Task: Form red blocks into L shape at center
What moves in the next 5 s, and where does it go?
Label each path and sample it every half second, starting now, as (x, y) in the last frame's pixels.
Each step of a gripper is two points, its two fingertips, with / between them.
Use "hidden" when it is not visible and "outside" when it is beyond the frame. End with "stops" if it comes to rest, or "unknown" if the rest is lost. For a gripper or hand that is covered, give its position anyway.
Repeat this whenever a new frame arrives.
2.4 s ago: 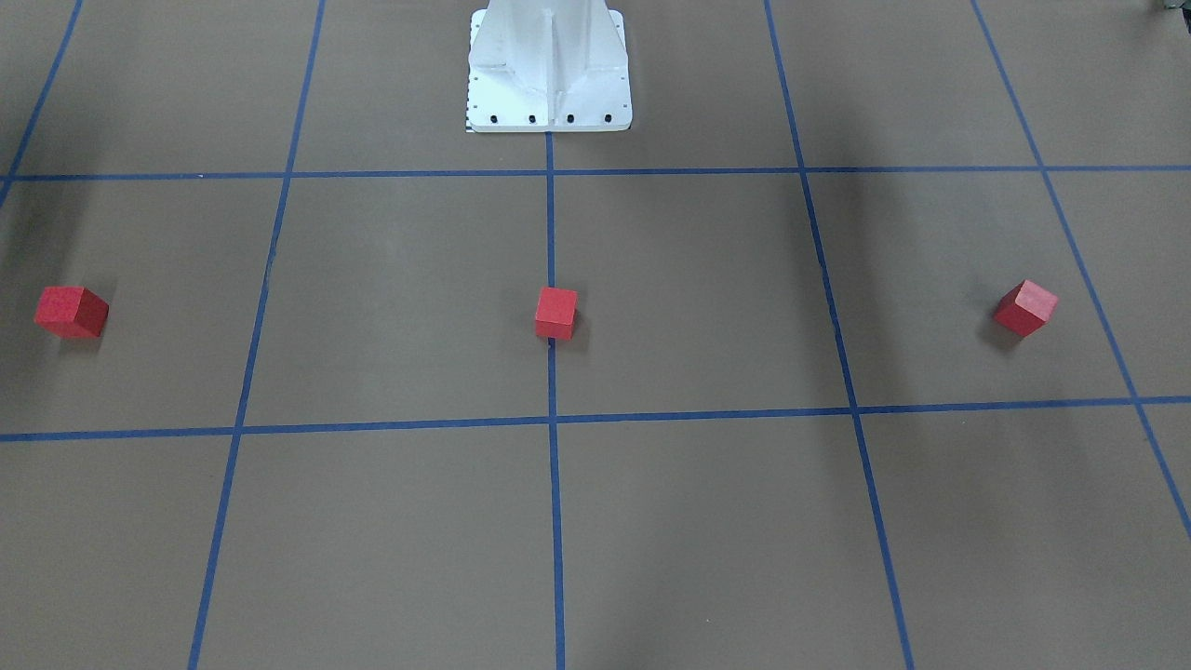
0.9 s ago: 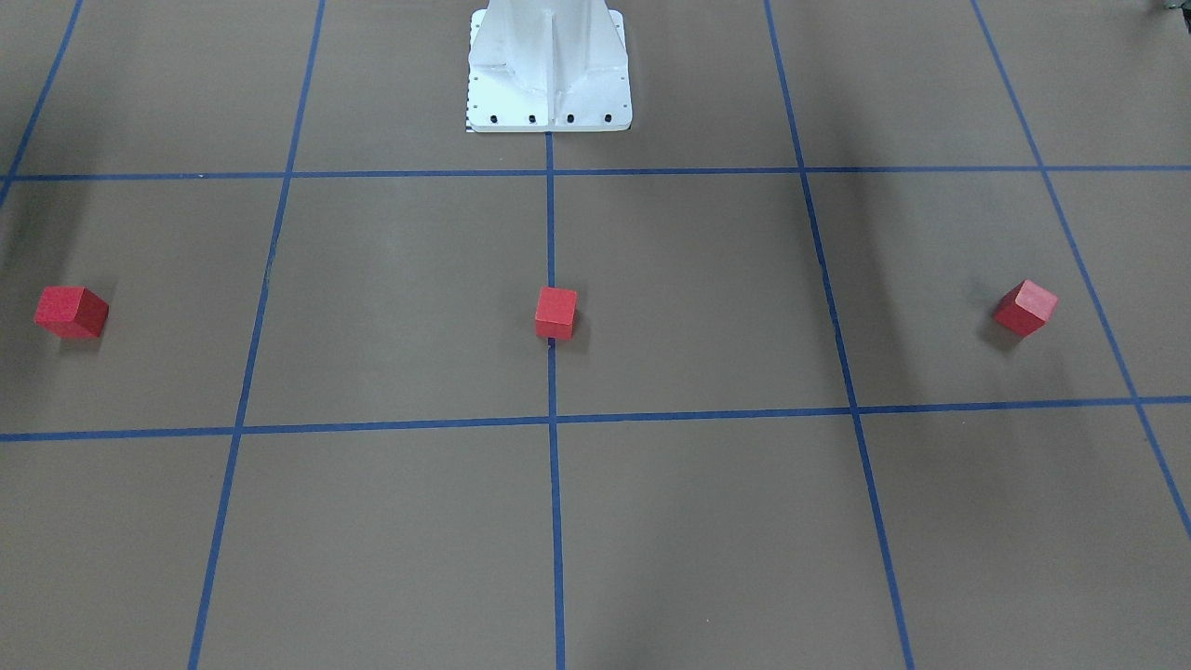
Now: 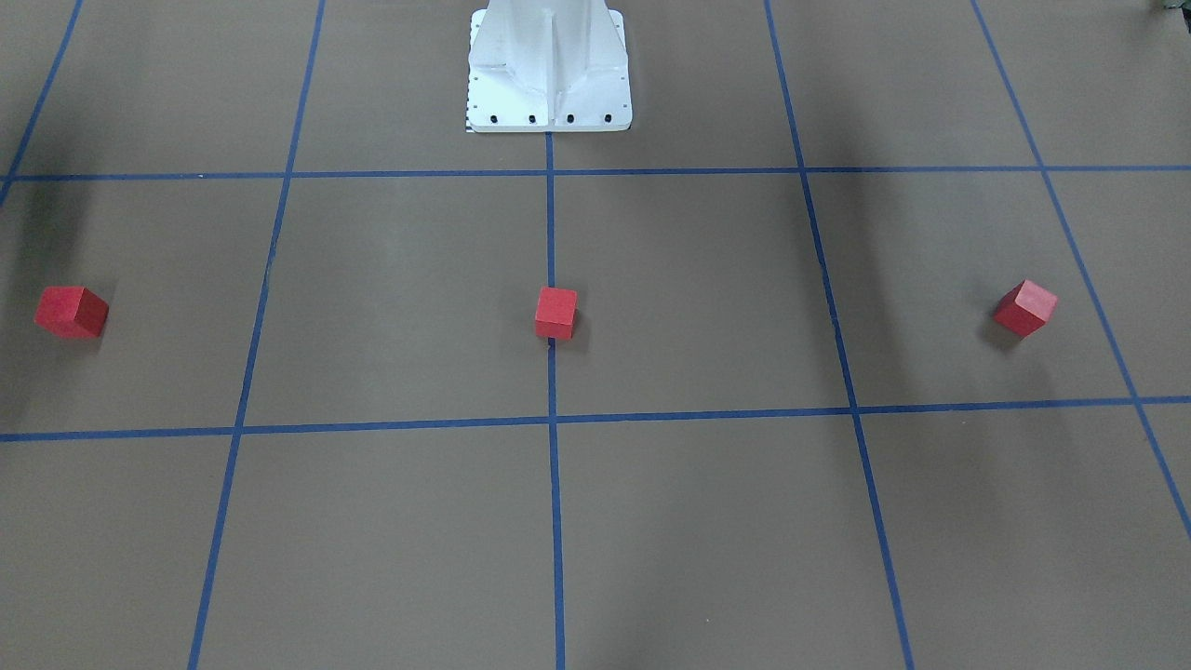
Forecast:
red block: (71, 313) (71, 313) (71, 313) (71, 313) (71, 313) (138, 302) (208, 290) (277, 279) (396, 266) (515, 253) (563, 255)
robot's right gripper: outside (0, 305)/outside (69, 310)/outside (78, 310)/(9, 319) (96, 306)/(28, 315) (93, 310)/(52, 316) (120, 298)/(81, 305) (301, 274)/(265, 280) (509, 232)/(471, 235) (582, 241)/(545, 243) (579, 258)/(543, 259)

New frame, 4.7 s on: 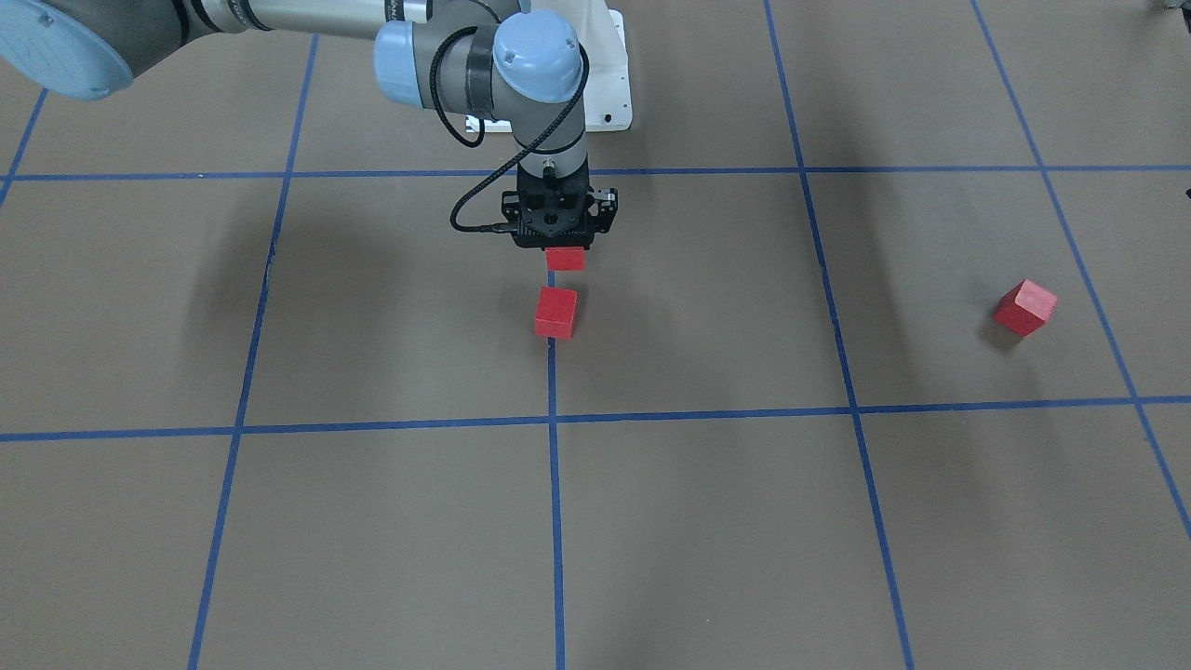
red block: (566, 247) (560, 260) (557, 268) (556, 274) (554, 280) stops
robot's right gripper: (584, 249)/(548, 250) (576, 263)/(540, 264) (576, 270)/(540, 272) (574, 278)/(539, 280) stops

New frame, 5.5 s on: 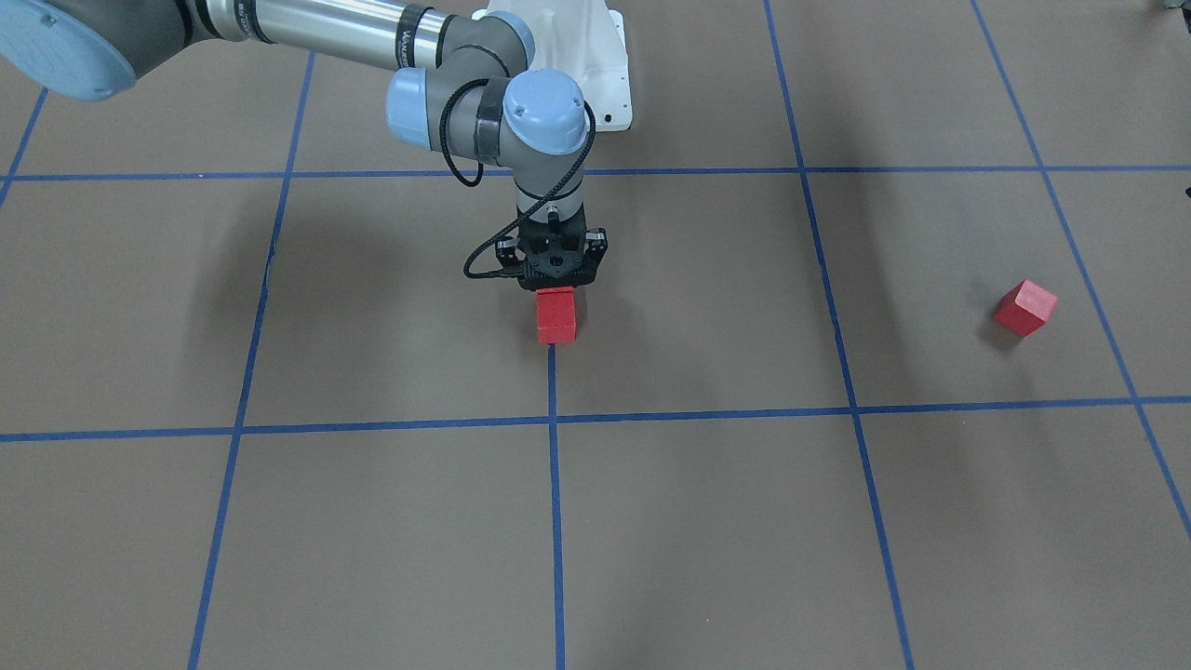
robot's left gripper: outside outside outside outside outside outside outside outside/(1179, 225) (1142, 249)/(1099, 271) (1071, 271)/(1035, 305) (1063, 279)/(1033, 316)
robot's right gripper: (571, 287)/(535, 290) (573, 286)/(537, 289) (573, 288)/(537, 292) (572, 289)/(536, 293) (570, 289)/(534, 293) (573, 288)/(529, 293) (584, 284)/(522, 290) (565, 276)/(501, 283) (454, 275)/(384, 278) (315, 310)/(243, 304) (275, 324)/(201, 315)

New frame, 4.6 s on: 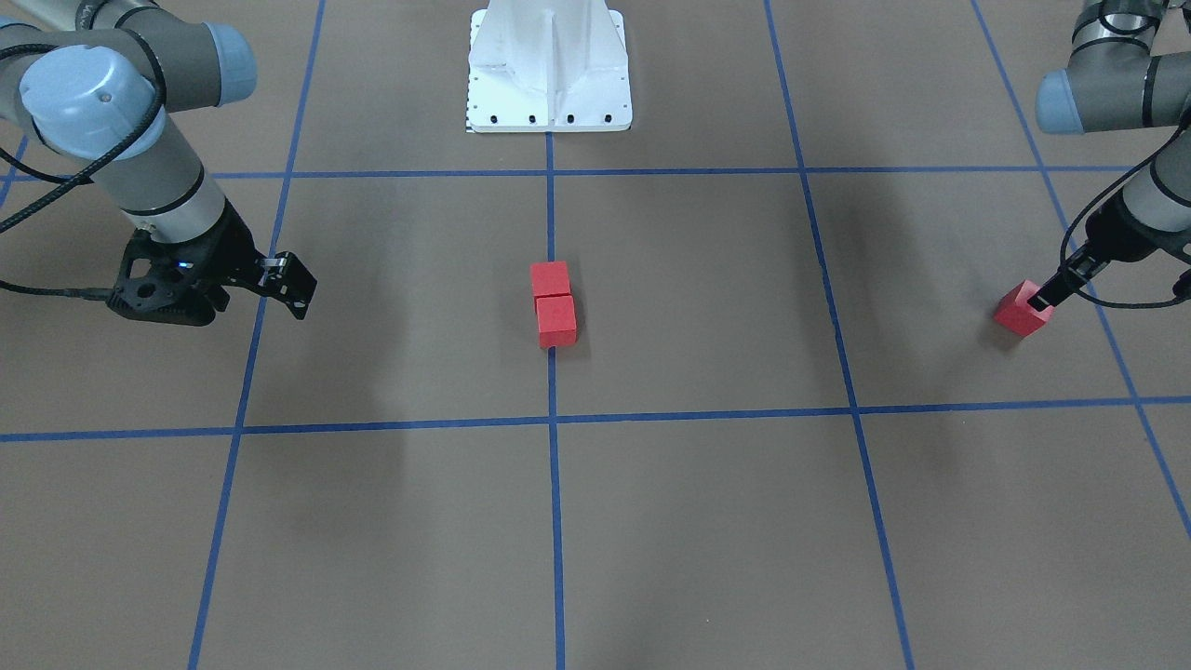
red block: (1025, 307) (1024, 307) (1020, 307) (992, 309) (964, 311) (918, 313) (779, 315) (667, 318) (631, 325) (611, 327) (618, 322)
robot's left gripper: (1070, 274)/(1035, 308) (1060, 280)/(1030, 317) (1048, 293)/(1018, 330) (1039, 299)/(1012, 331) (1010, 305)/(992, 326) (920, 305)/(903, 330) (755, 294)/(742, 325) (665, 305)/(656, 339) (612, 308)/(604, 343) stops
robot's right gripper: (302, 314)/(229, 307) (273, 325)/(199, 316) (268, 327)/(193, 318) (265, 328)/(191, 319) (254, 333)/(180, 322) (208, 343)/(130, 333) (171, 360)/(93, 350) (161, 363)/(84, 353) stops

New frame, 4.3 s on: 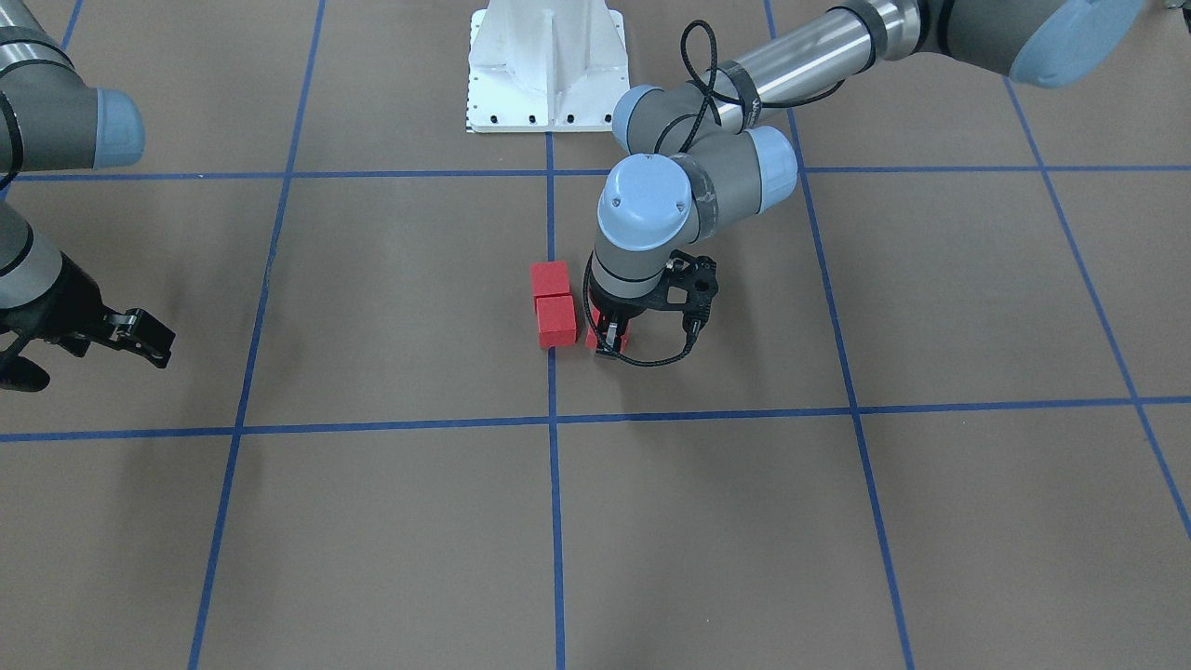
robot's left gripper: (611, 317)/(604, 351) (611, 319)/(607, 353) (617, 304)/(616, 338) (625, 305)/(626, 339) (621, 302)/(623, 336) (607, 300)/(611, 334) (594, 304)/(597, 338) stops

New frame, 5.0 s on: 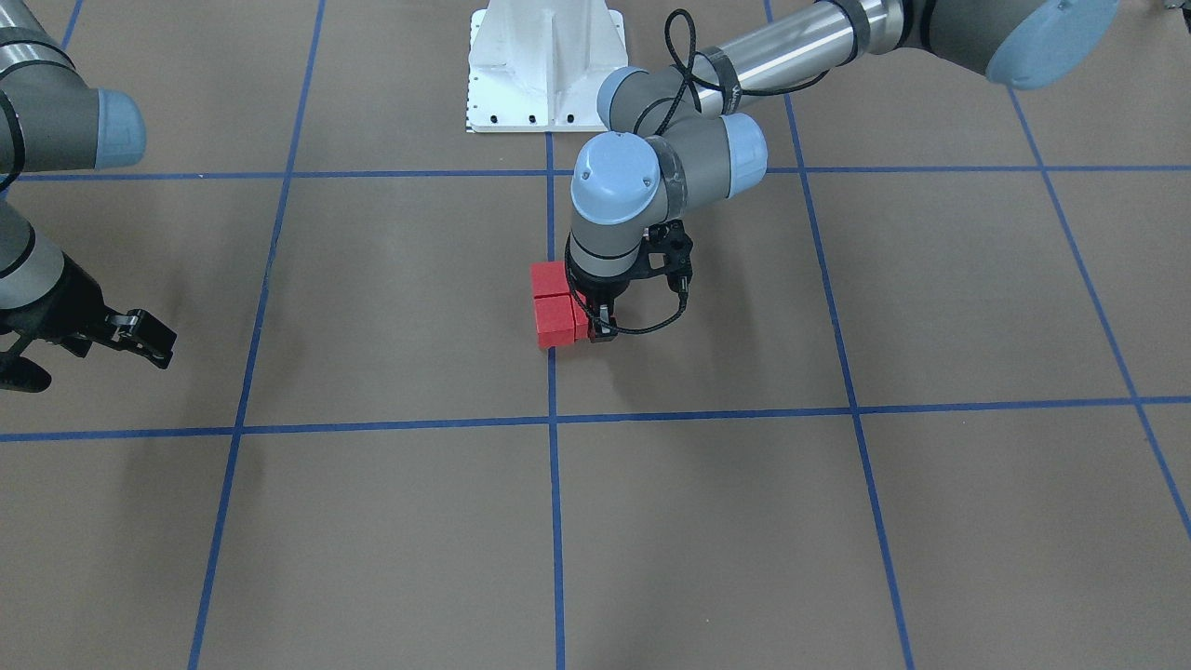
robot's left gripper: (588, 304)/(593, 337) (589, 304)/(593, 338) (588, 305)/(593, 338) (588, 305)/(593, 339) (583, 290)/(591, 348) (582, 291)/(590, 349) (584, 260)/(592, 320) (679, 179)/(663, 233) (878, 190)/(831, 225) (1125, 237)/(1053, 245) outside
robot's right gripper: (163, 362)/(87, 352) (163, 362)/(87, 352) (163, 362)/(87, 352) (164, 362)/(87, 352) (164, 362)/(88, 352) (164, 362)/(88, 352) (165, 362)/(88, 352) (152, 359)/(75, 349) (52, 340)/outside outside outside

